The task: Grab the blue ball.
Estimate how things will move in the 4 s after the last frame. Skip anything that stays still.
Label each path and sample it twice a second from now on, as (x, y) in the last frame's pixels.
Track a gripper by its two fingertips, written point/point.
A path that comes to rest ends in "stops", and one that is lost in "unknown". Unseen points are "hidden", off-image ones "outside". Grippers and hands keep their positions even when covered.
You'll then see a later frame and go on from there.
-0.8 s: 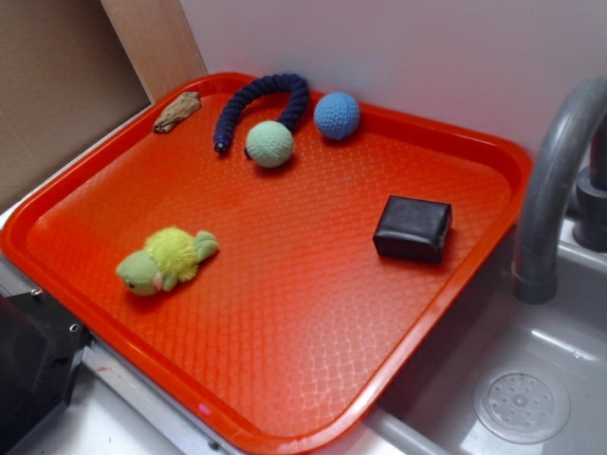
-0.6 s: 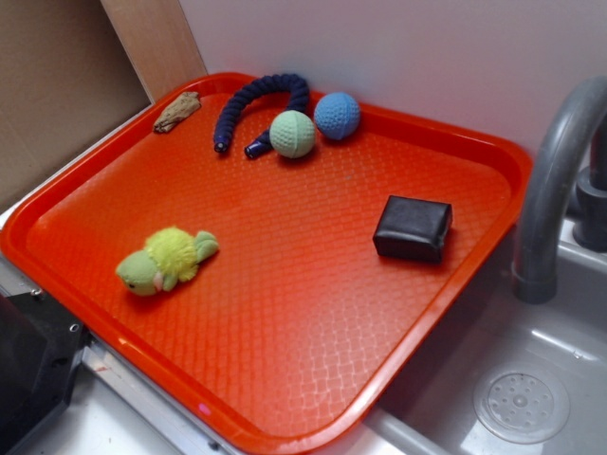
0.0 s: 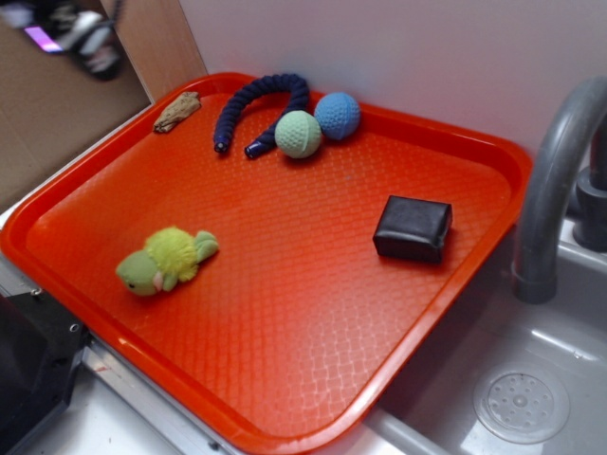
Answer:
blue dimpled ball: (337, 116) (337, 116) (337, 116) (337, 116) (335, 116) (332, 116) (286, 73) (224, 22) (175, 3)
green dimpled ball: (298, 134) (298, 134) (298, 134) (298, 134) (295, 133) (292, 131) (272, 137) (253, 142) (255, 139)
black robot gripper: (46, 45)/(106, 74) (197, 67)/(260, 89) (252, 69)/(316, 86) (265, 68)/(328, 83) (281, 88)/(340, 107) (300, 113)/(354, 135) (258, 78)/(312, 95) (195, 32)/(251, 41) (143, 14)/(203, 14)

